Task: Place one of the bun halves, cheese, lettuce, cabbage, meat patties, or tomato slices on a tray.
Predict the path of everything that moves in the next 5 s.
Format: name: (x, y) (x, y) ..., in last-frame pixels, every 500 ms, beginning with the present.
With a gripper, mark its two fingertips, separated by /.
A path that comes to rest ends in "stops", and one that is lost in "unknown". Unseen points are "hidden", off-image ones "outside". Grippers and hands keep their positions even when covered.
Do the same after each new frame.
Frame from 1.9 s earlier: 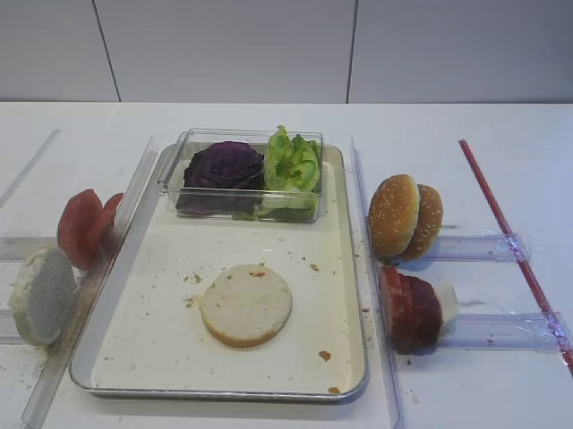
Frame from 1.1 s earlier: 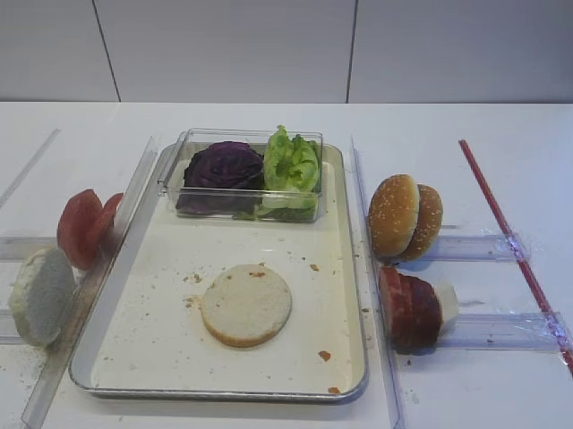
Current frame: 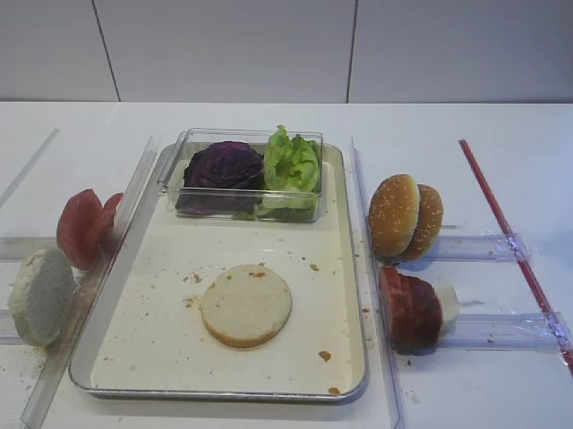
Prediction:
green lettuce leaf: (291, 164) (291, 164) (291, 164) (291, 164) (291, 164) (291, 164) (291, 164) (291, 166) (292, 170) (291, 162) (289, 142)
robot's right gripper: outside (545, 76)/outside (384, 99)/(441, 102) (292, 115)/(339, 116) (279, 141)/(323, 141) (264, 148)/(306, 149) (265, 167)/(306, 167) (266, 179)/(305, 178) (278, 186)/(299, 185) (288, 189)/(293, 188) (282, 147)/(286, 147)

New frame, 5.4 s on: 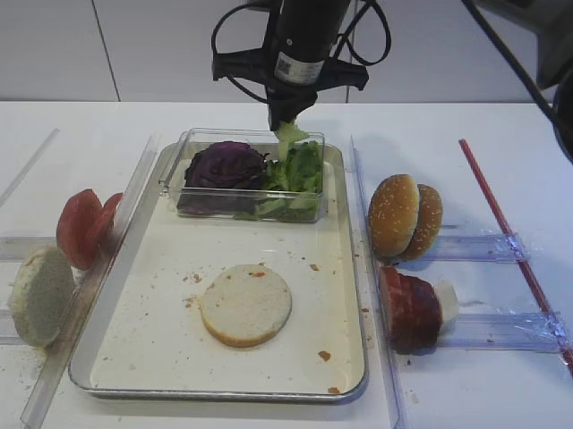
green lettuce leaf: (287, 125) (275, 127) (262, 142) (247, 236) (242, 254) (237, 272) (235, 285) (242, 283) (248, 282) (250, 280) (252, 278)
robot's right gripper: (276, 126)/(280, 126) (254, 103)/(258, 104) (246, 139)/(251, 139) (223, 224)/(228, 223) (203, 244)/(209, 243) (209, 268)/(214, 266) (216, 284)/(221, 282) (206, 289)/(231, 280) (194, 293)/(247, 273) (187, 270)/(248, 251) (183, 234)/(248, 218)

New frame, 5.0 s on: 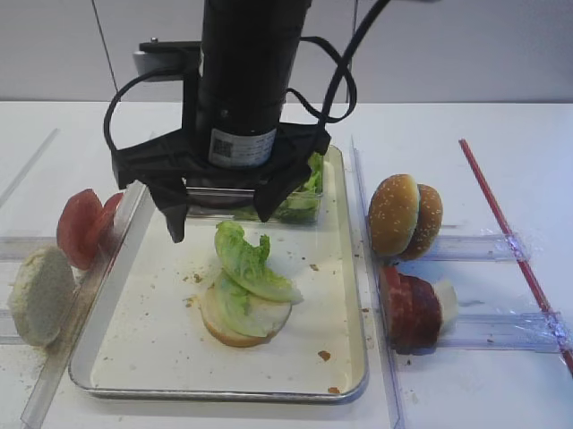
robot's right gripper: (183, 234)/(248, 218) (277, 163)/(336, 155) (441, 174)/(508, 169) outside outside outside stops

